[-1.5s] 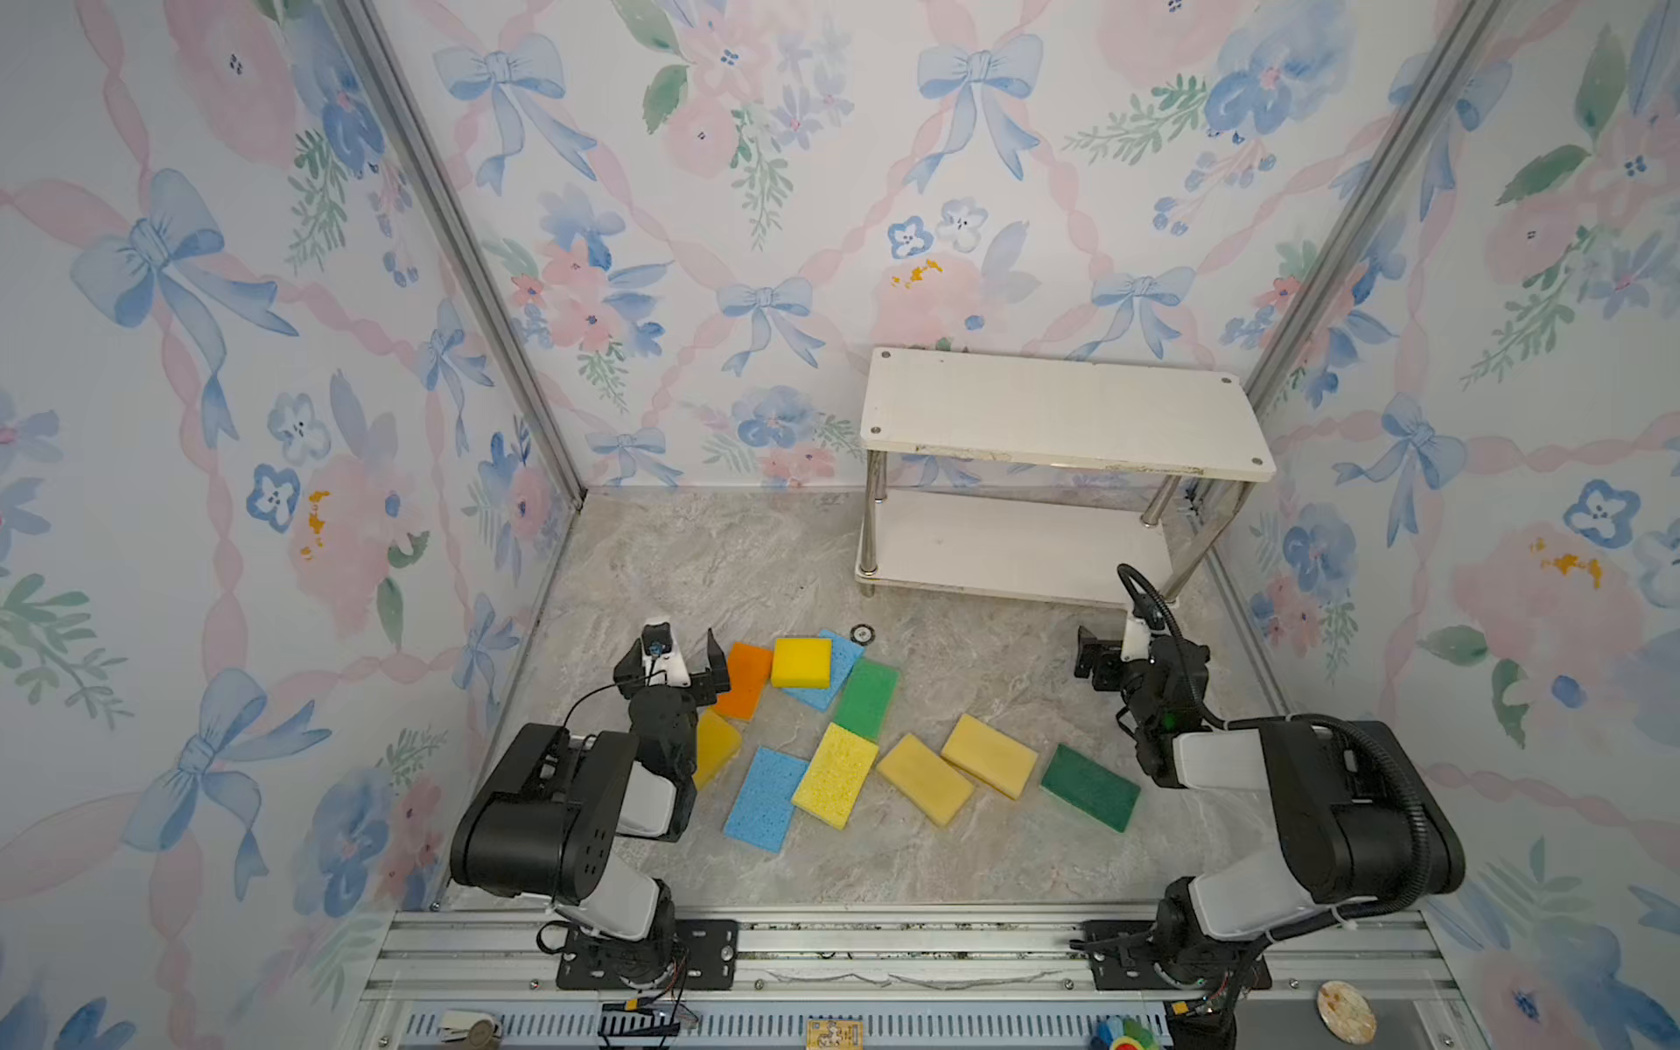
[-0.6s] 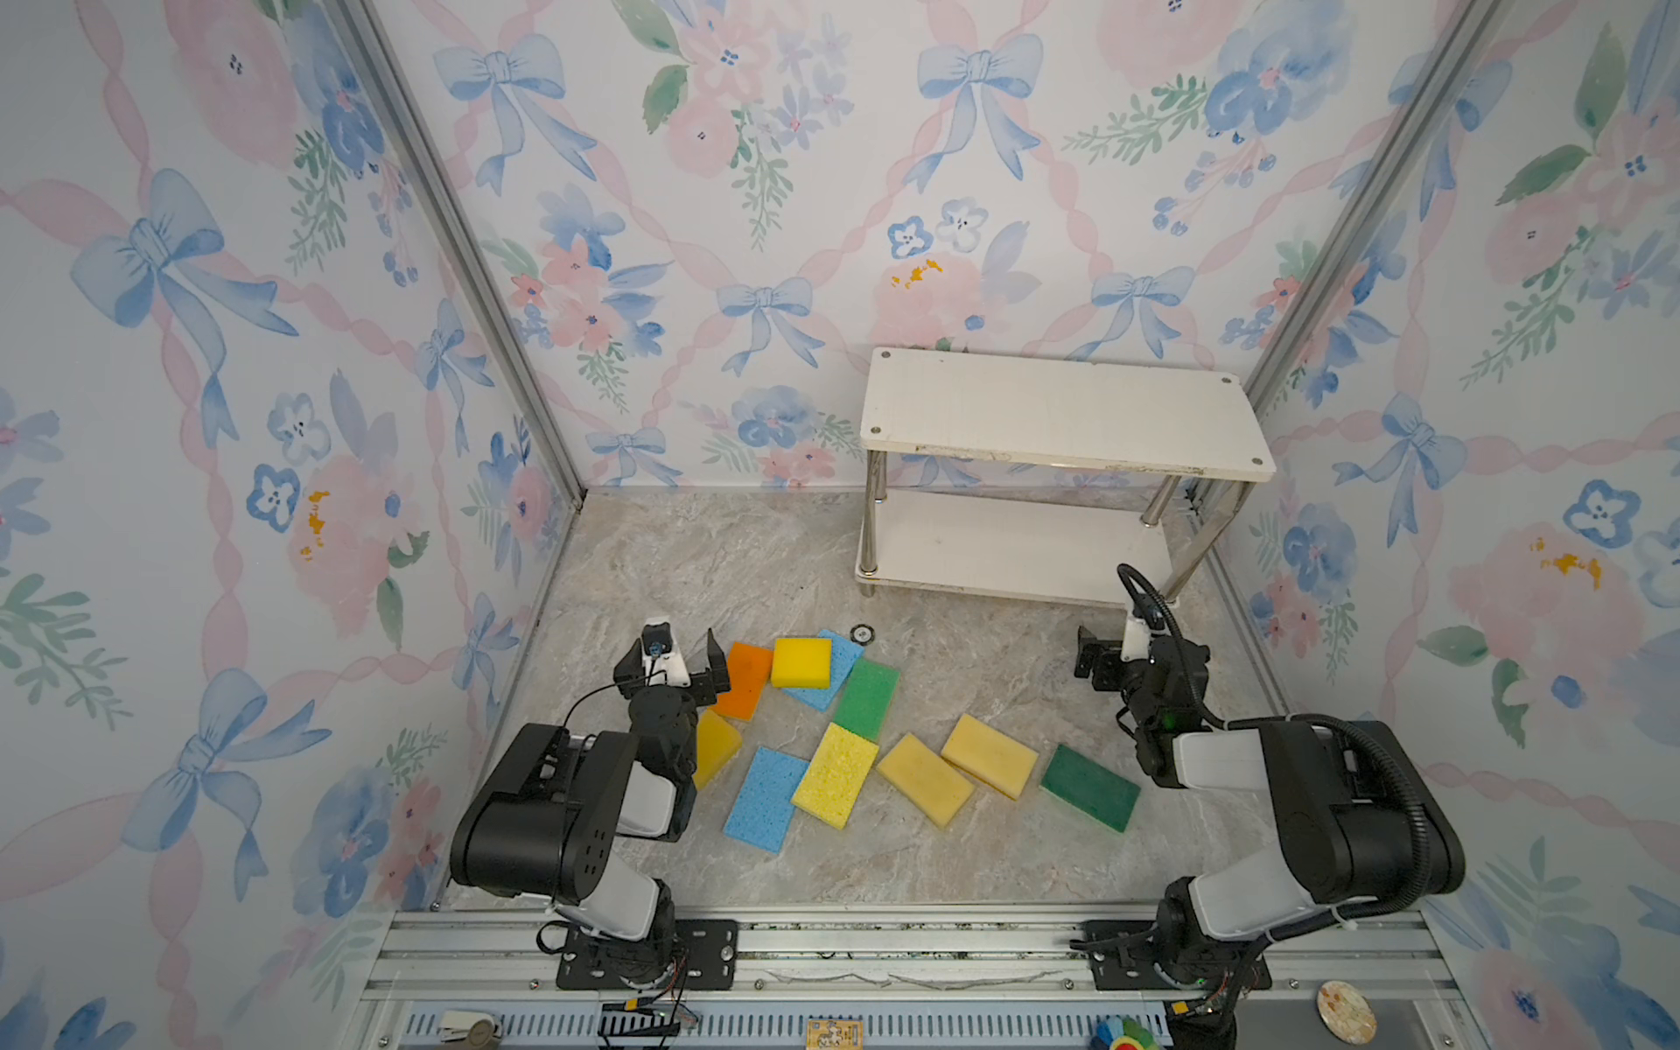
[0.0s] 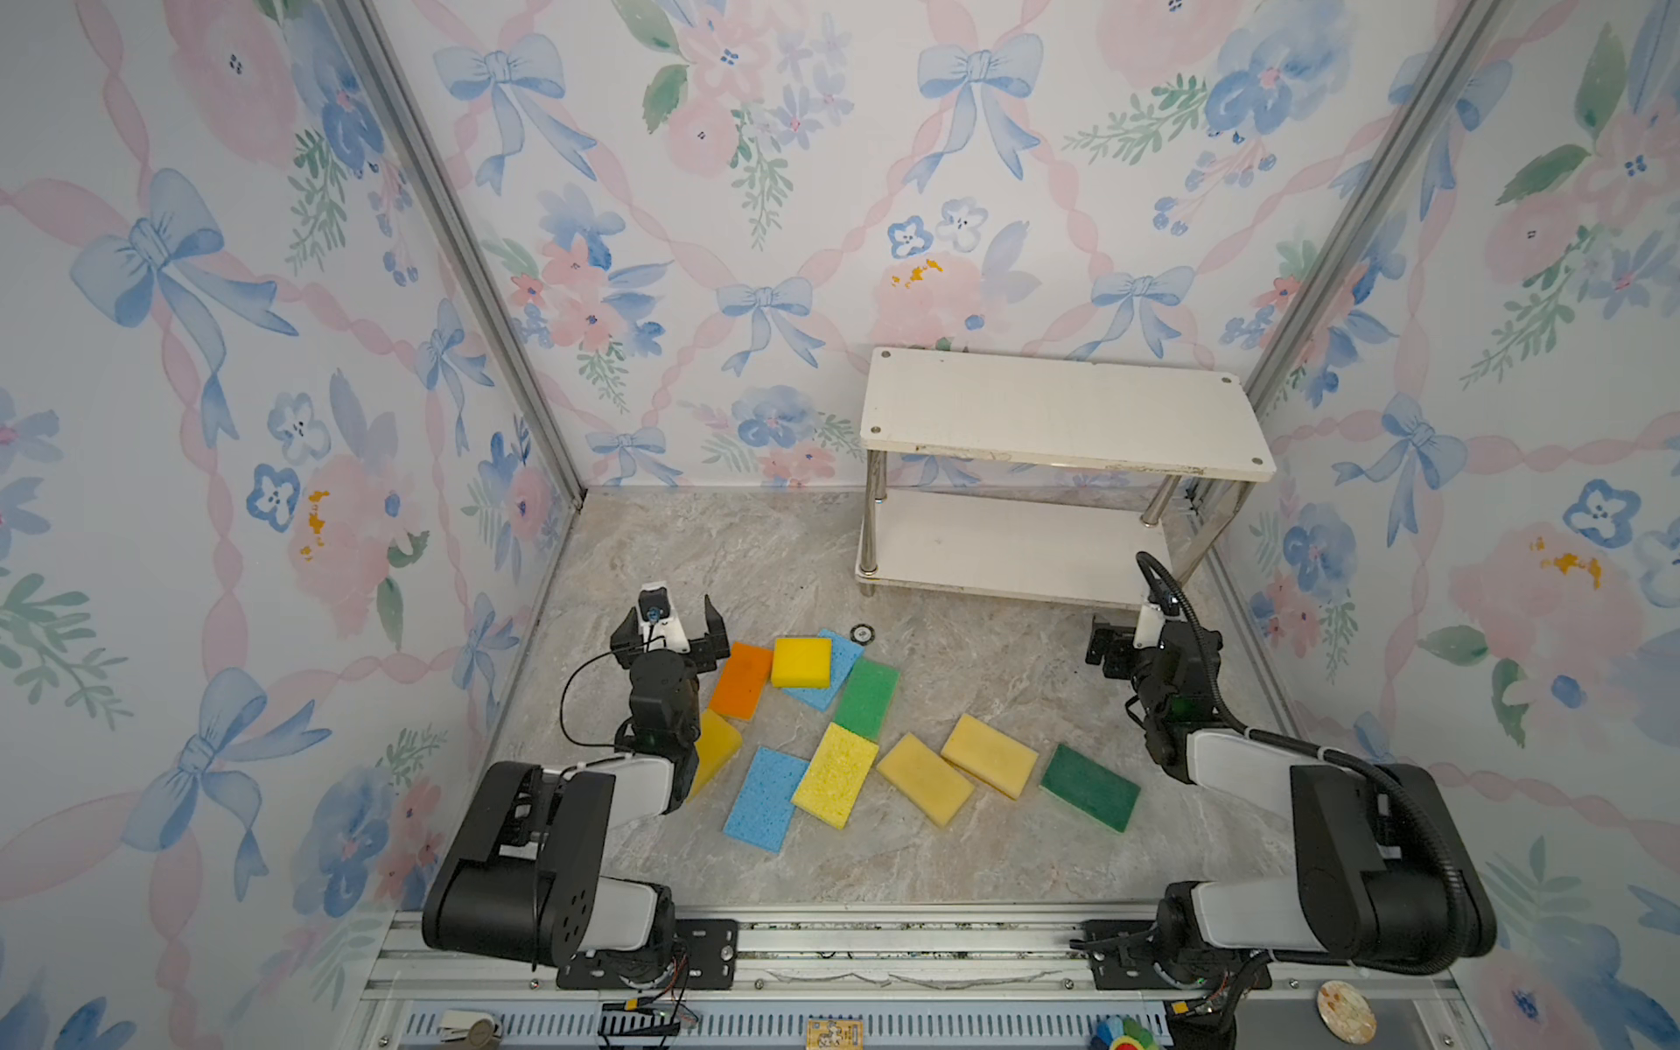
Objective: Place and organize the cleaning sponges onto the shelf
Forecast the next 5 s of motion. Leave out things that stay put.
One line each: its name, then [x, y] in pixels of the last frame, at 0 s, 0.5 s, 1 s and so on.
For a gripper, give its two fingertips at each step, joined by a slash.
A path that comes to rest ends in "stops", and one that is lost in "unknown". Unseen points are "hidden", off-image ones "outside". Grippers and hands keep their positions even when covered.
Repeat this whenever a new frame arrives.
white two-tier shelf: [1050, 480] [1050, 480] [1050, 480] [1050, 480] [1050, 480] [1050, 480] [1047, 480] [1037, 480] [1000, 478] [996, 480] [982, 490]
robot's left gripper: [638, 610]/[708, 600] [685, 570]/[755, 557] [761, 618]/[812, 600] [793, 571]/[836, 544] [810, 534]/[852, 505] [819, 514]/[860, 486] [823, 510]/[864, 482] [825, 503]/[864, 475] [822, 506]/[860, 476] [815, 522]/[854, 492] [794, 519]/[833, 489]
robot's right gripper: [1094, 617]/[1159, 622] [1124, 592]/[1190, 614] [1189, 636]/[1232, 691] [1240, 600]/[1259, 666] [1238, 570]/[1267, 631] [1235, 548]/[1268, 606] [1218, 545]/[1251, 600] [1204, 508]/[1228, 552] [1166, 512]/[1190, 550] [1161, 484]/[1178, 530] [1124, 501]/[1142, 547]

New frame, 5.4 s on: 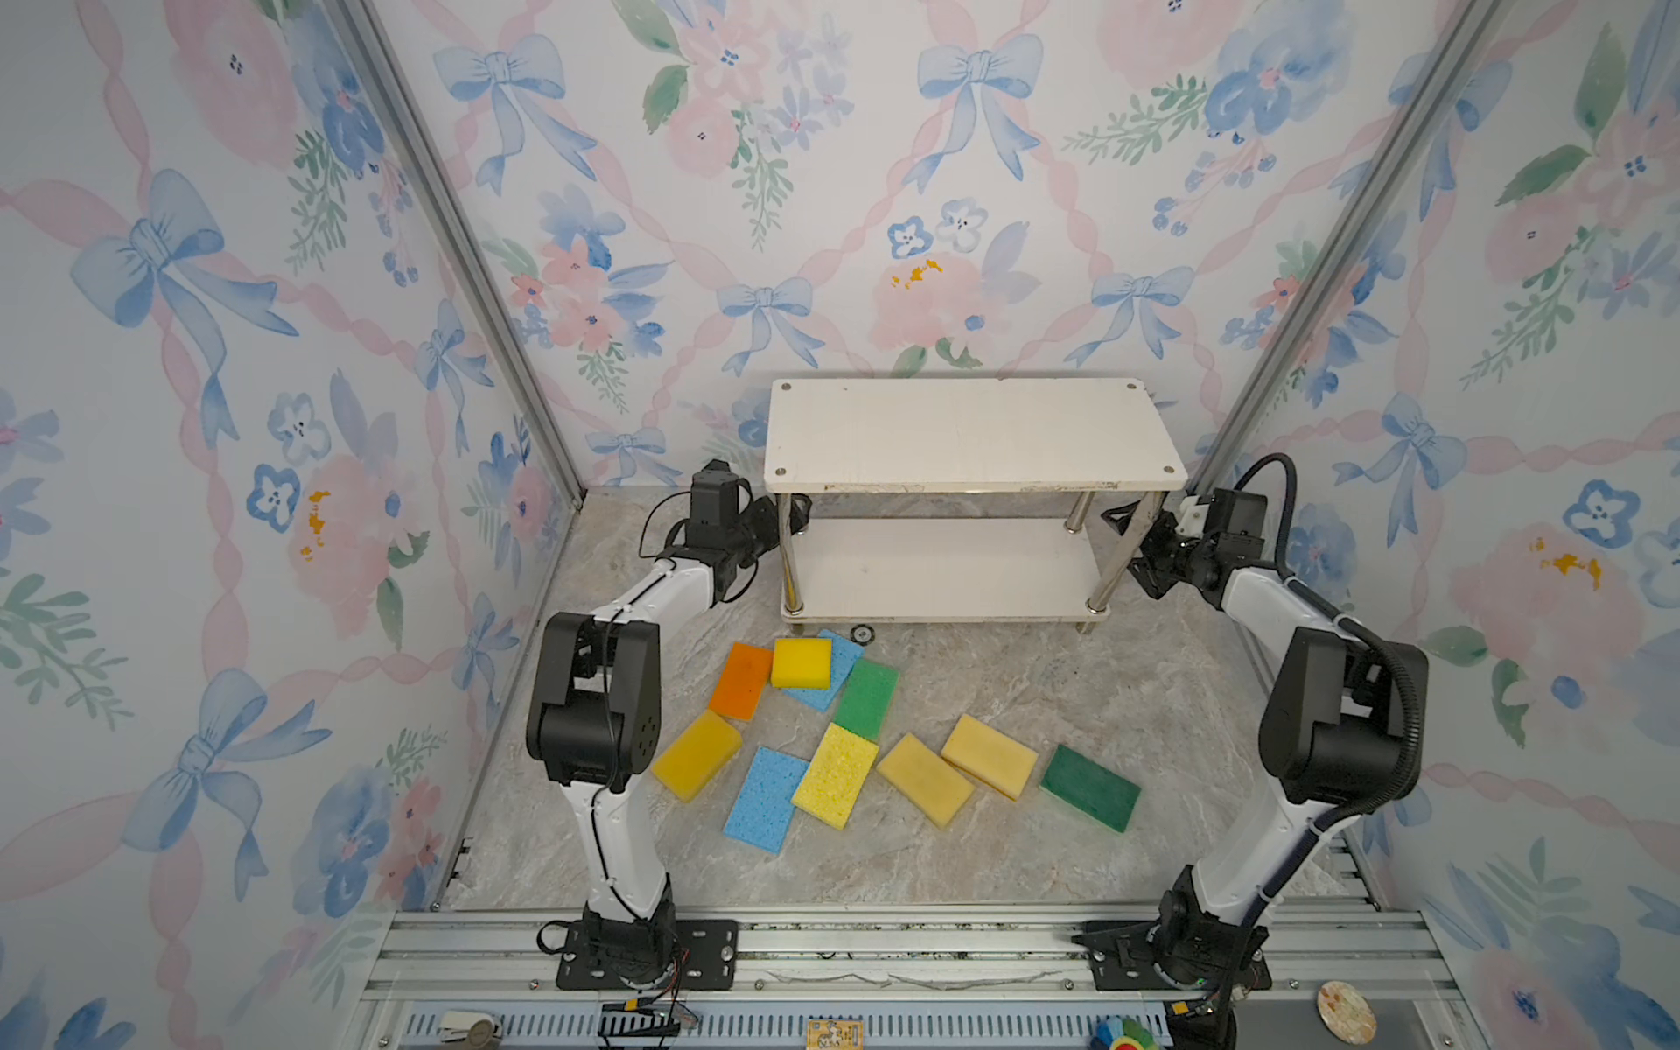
robot's left gripper: [771, 531]/[812, 501] [743, 540]/[784, 509] [697, 547]/[738, 512] [682, 597]/[725, 562] [690, 636]/[734, 603] [742, 676]/[787, 651] [779, 712]/[828, 695] [780, 723]/[830, 706] stops
robot's right gripper: [1101, 514]/[1122, 560] [1078, 527]/[1104, 572] [1144, 533]/[1170, 582] [1151, 588]/[1189, 638] [1123, 641]/[1174, 684] [1096, 692]/[1152, 728] [1086, 748]/[1154, 778] [1078, 776]/[1145, 815] [1062, 778]/[1124, 821] [997, 778]/[1062, 808] [1030, 776]/[1101, 776]

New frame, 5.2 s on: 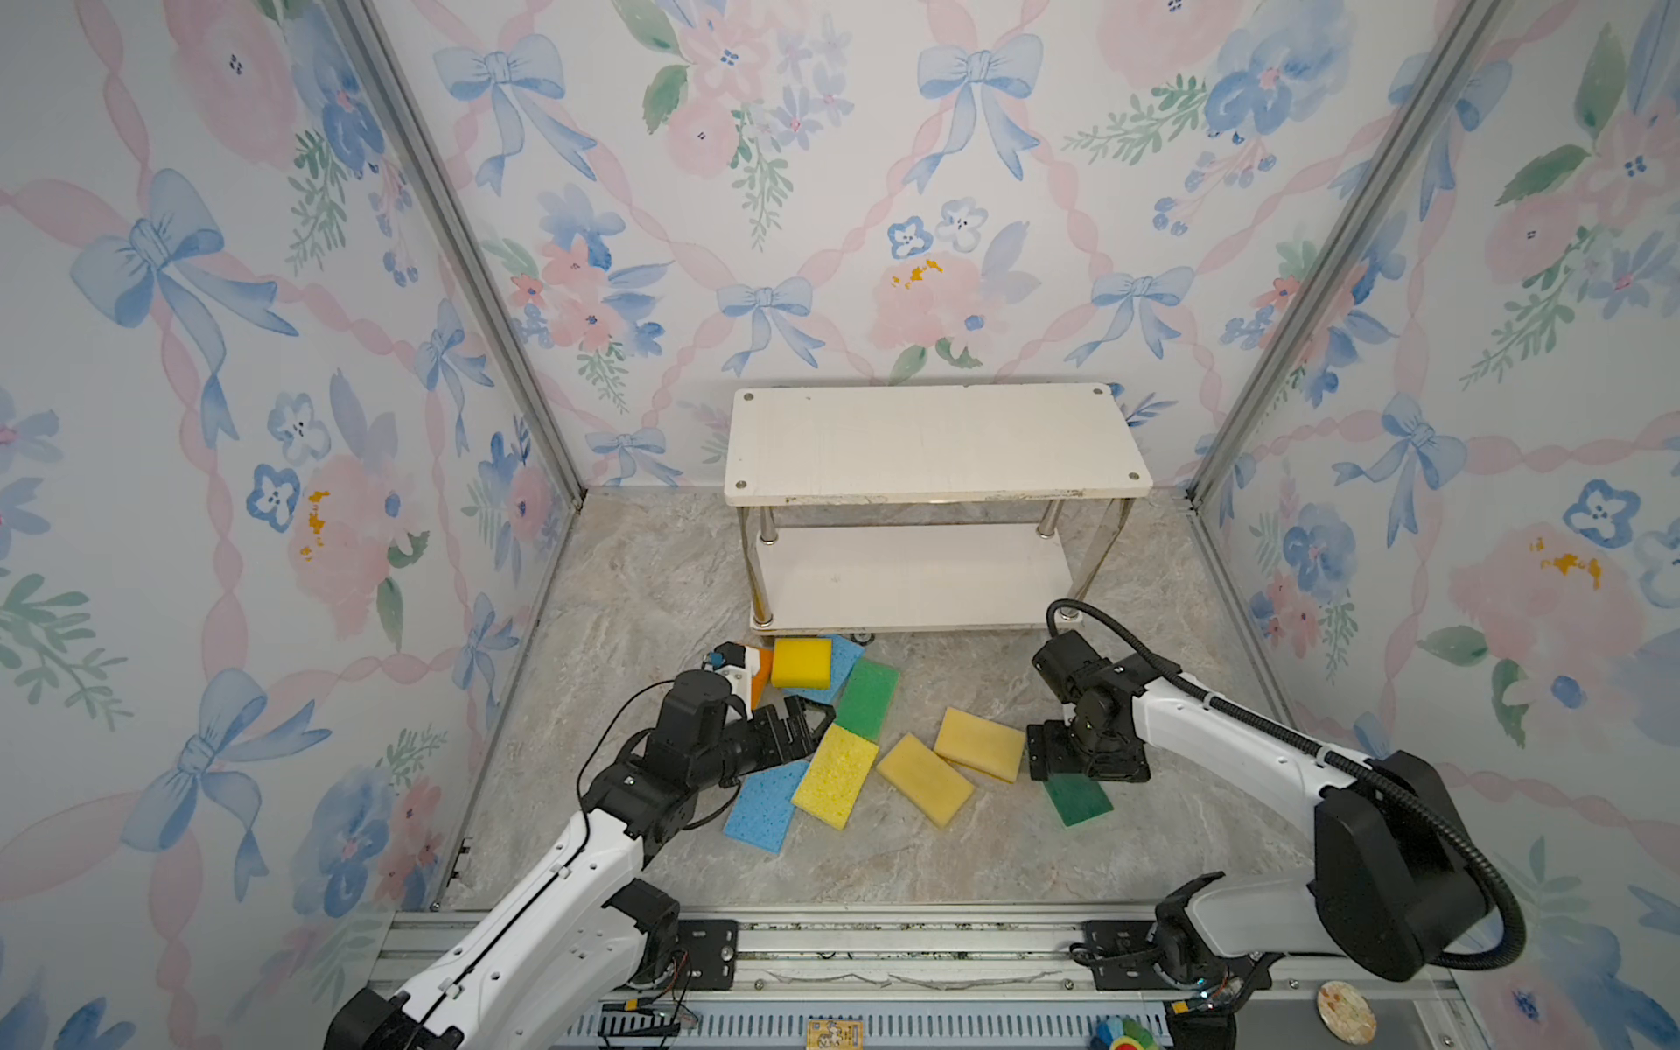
dark green sponge: [1071, 780] [1071, 780] [1072, 777] [1056, 759] [970, 725] [908, 727] [899, 725] [895, 719] stops
robot's left gripper: [782, 729]/[832, 713] [782, 729]/[832, 712] [783, 729]/[832, 712] [784, 730]/[832, 710] [835, 702]/[868, 684] [852, 697]/[871, 682] [864, 700]/[874, 692] [869, 693]/[870, 692] [856, 683]/[858, 682] stops
robot's right gripper: [1038, 773]/[1108, 774] [1028, 776]/[1094, 776] [1036, 777]/[1085, 777] [1041, 753]/[1085, 755] [934, 723]/[974, 716] [874, 729]/[912, 721] [864, 727]/[902, 719] [857, 730]/[910, 718] [914, 715]/[963, 709] [925, 726]/[962, 731] [914, 726]/[938, 727]

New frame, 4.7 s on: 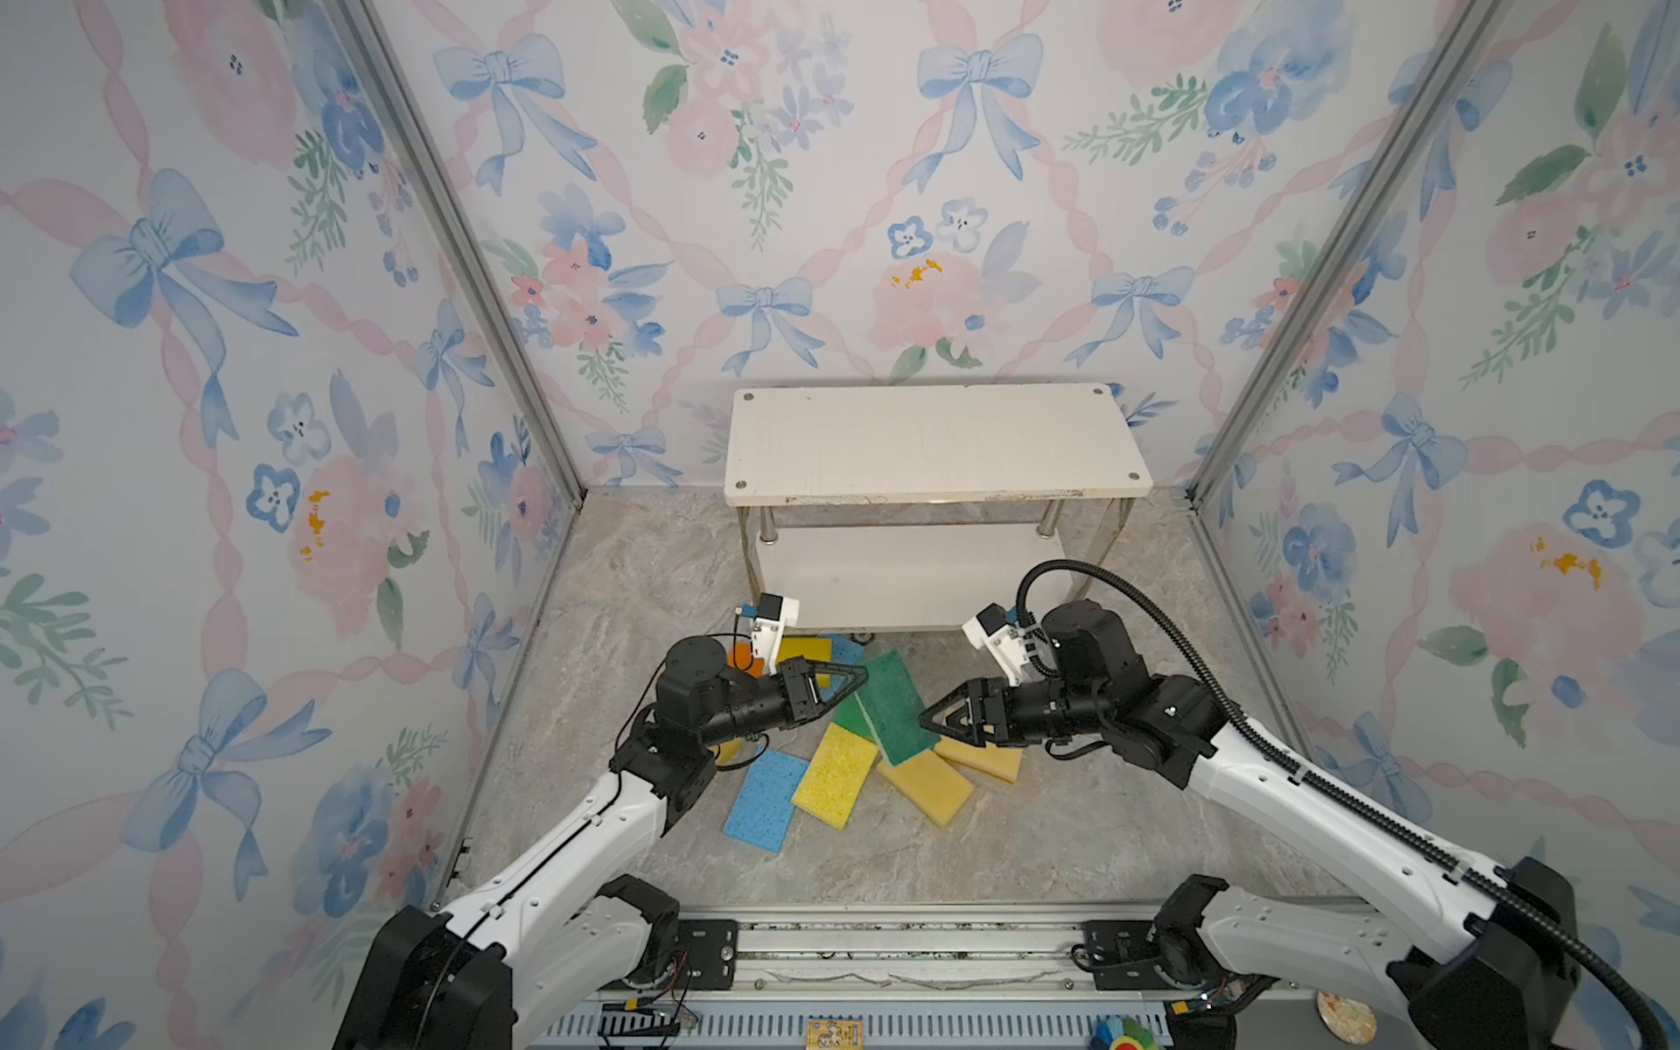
dark green sponge: [895, 706] [891, 706] [886, 706] [884, 702] [883, 679] [853, 634] [824, 605] [805, 587] stops
robot's left gripper: [863, 676]/[864, 675] [861, 674]/[862, 673] [857, 671]/[858, 671] [854, 672]/[855, 671] [810, 662]/[835, 648] [733, 679]/[786, 668] [719, 688]/[779, 679] stops
robot's right gripper: [921, 721]/[947, 724] [910, 736]/[930, 735] [913, 738]/[922, 737] [918, 736]/[919, 735] [934, 707]/[936, 707] [877, 665]/[878, 665] [837, 638]/[838, 638] [826, 615]/[827, 615] stops

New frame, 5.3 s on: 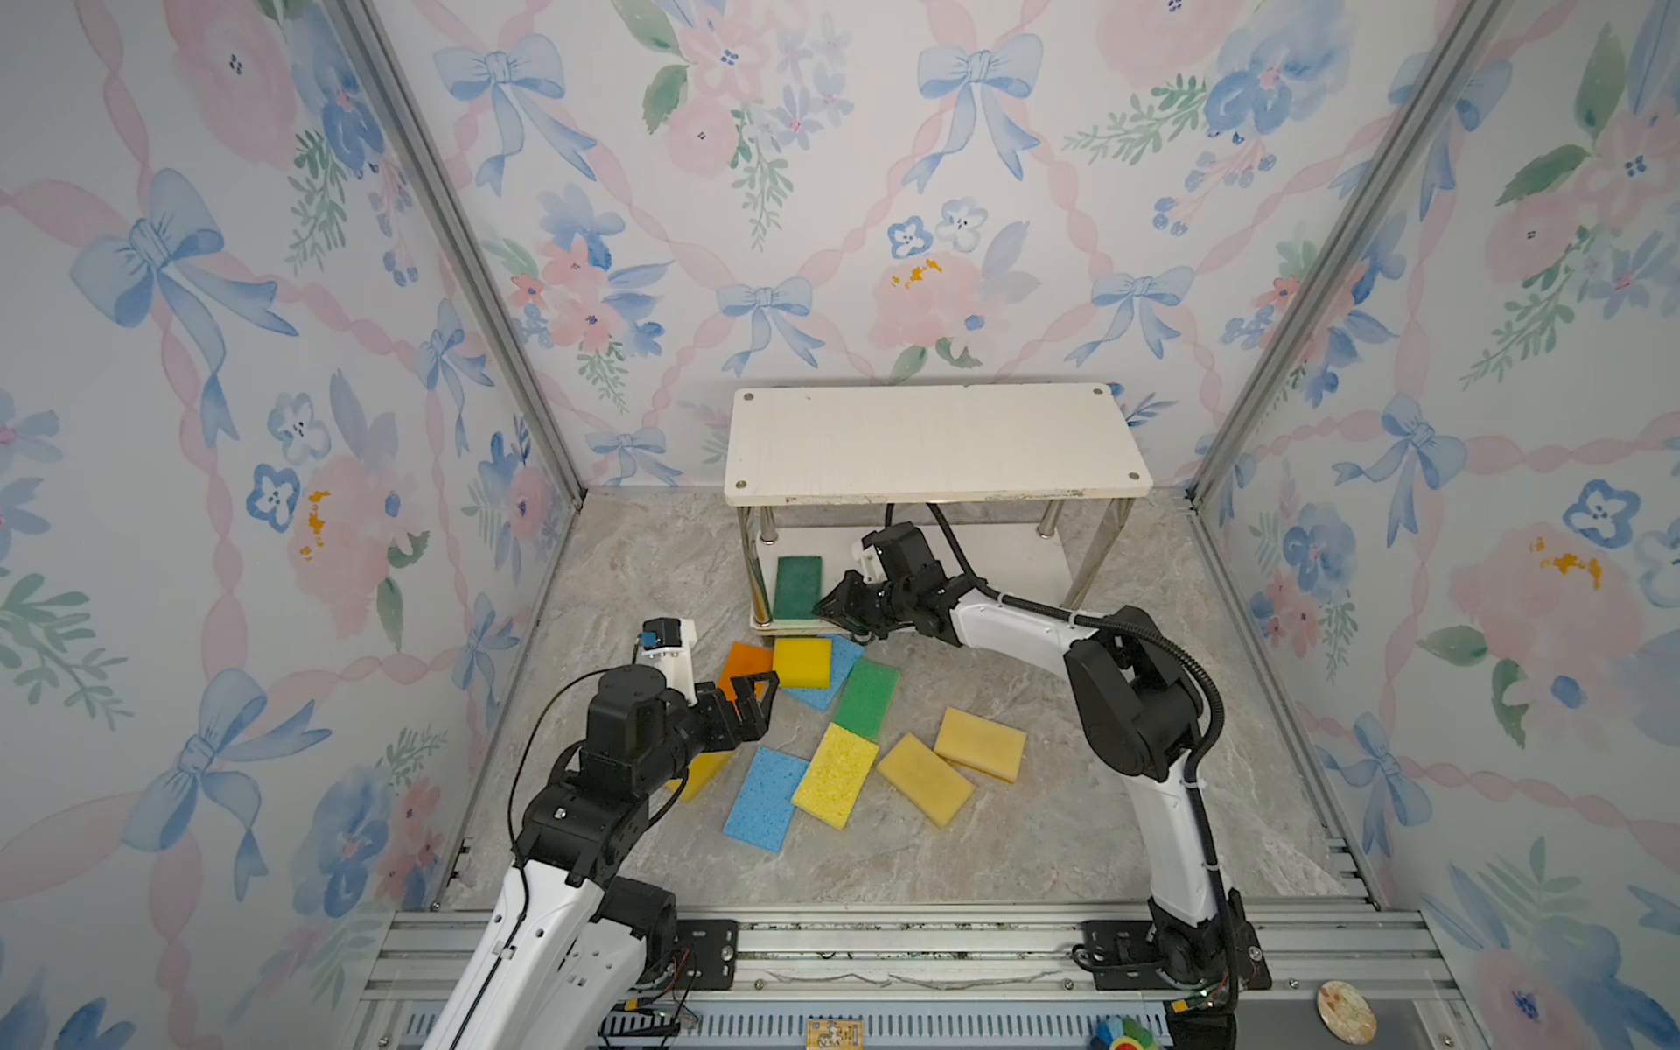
robot's left gripper: [714, 686]/[775, 677] [714, 687]/[775, 677] [715, 687]/[775, 678] [723, 690]/[782, 682] [750, 704]/[803, 695] [782, 746]/[827, 733] stops
robot's right gripper: [814, 608]/[820, 612] [808, 604]/[825, 615] [827, 609]/[848, 622] [892, 668]/[921, 671] [969, 728]/[1006, 719] [1002, 752]/[1041, 746] [992, 737]/[1031, 733] [974, 729]/[1011, 728] [972, 706]/[1008, 705] [964, 722]/[999, 723] [983, 758]/[1013, 760]

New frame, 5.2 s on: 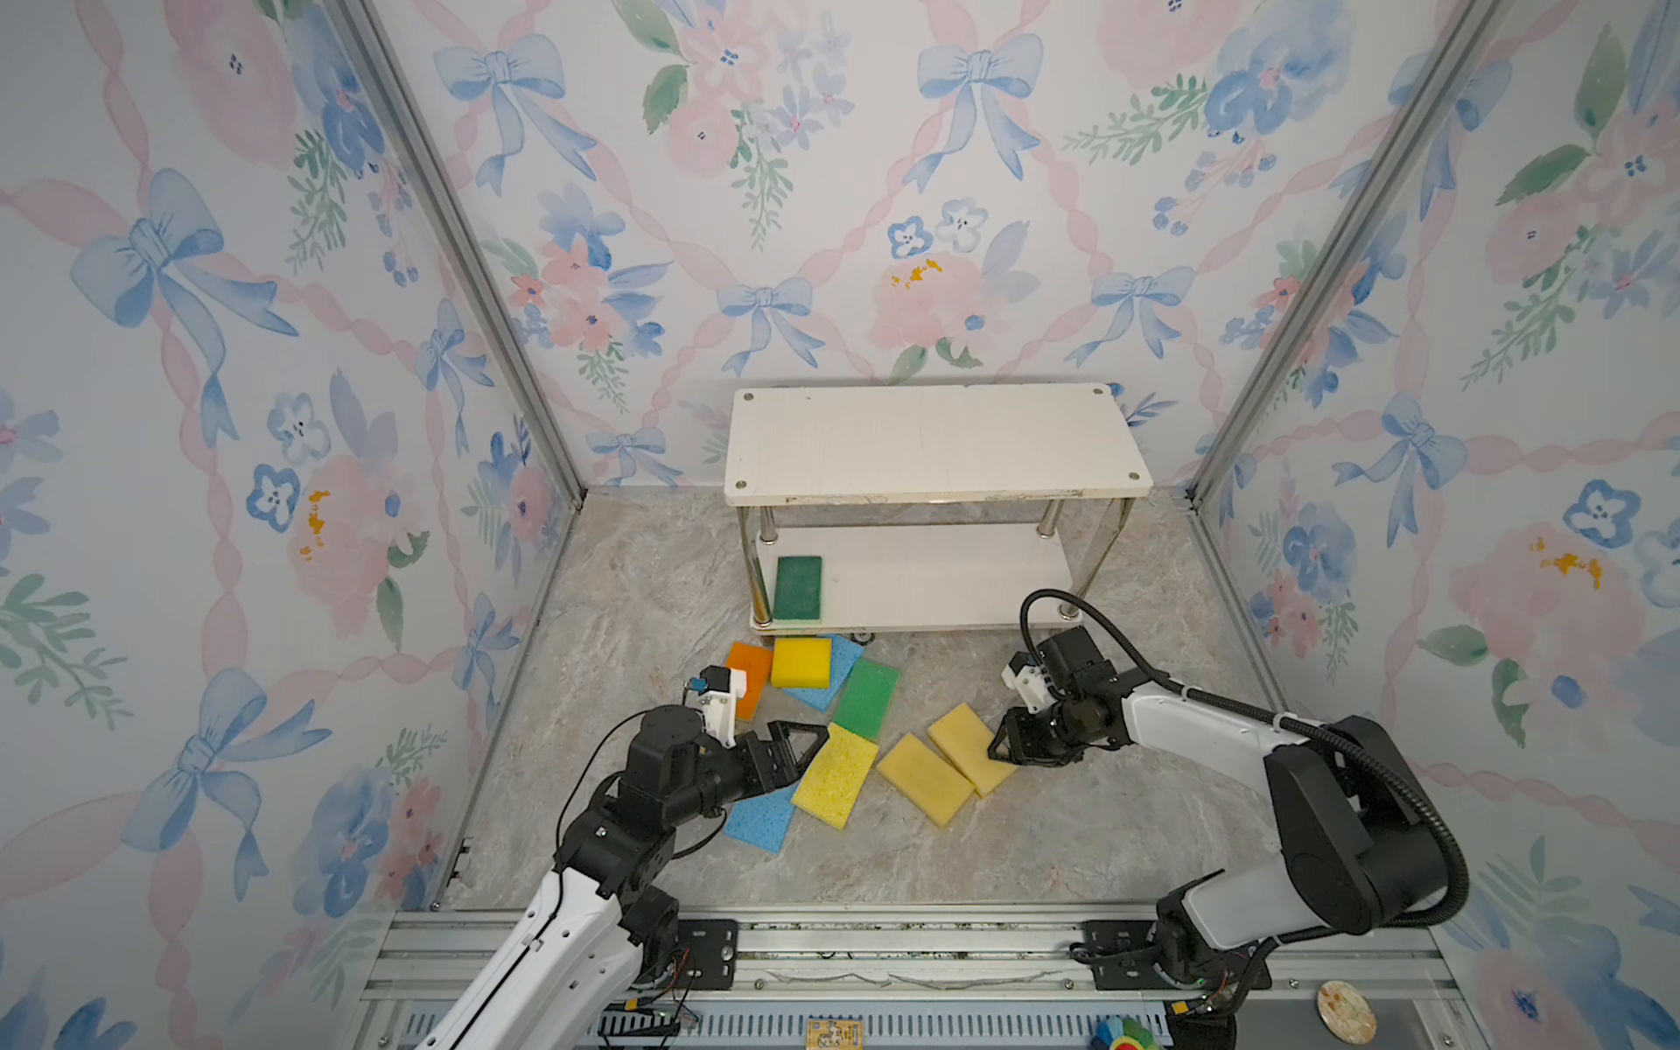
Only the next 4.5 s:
tan-yellow sponge: [974, 748] [978, 717] [906, 713] [877, 722] [872, 724] [869, 724] [875, 715] [887, 656] [867, 602] [853, 580]
robot's left gripper: [784, 747]/[825, 733] [794, 740]/[832, 726] [842, 732]/[870, 723] [848, 719]/[862, 714] [853, 713]/[855, 712] [852, 712]/[854, 711] [840, 714]/[855, 708] [748, 674]/[798, 662] [707, 672]/[771, 665] [694, 673]/[759, 664]
robot's right gripper: [989, 755]/[1007, 757] [1007, 732]/[1009, 732] [922, 725]/[923, 725] [899, 738]/[900, 738] [886, 751]/[913, 746] [888, 756]/[905, 754] [904, 753]/[905, 753] [913, 686]/[915, 686] [881, 634]/[882, 634] [868, 609]/[869, 610]

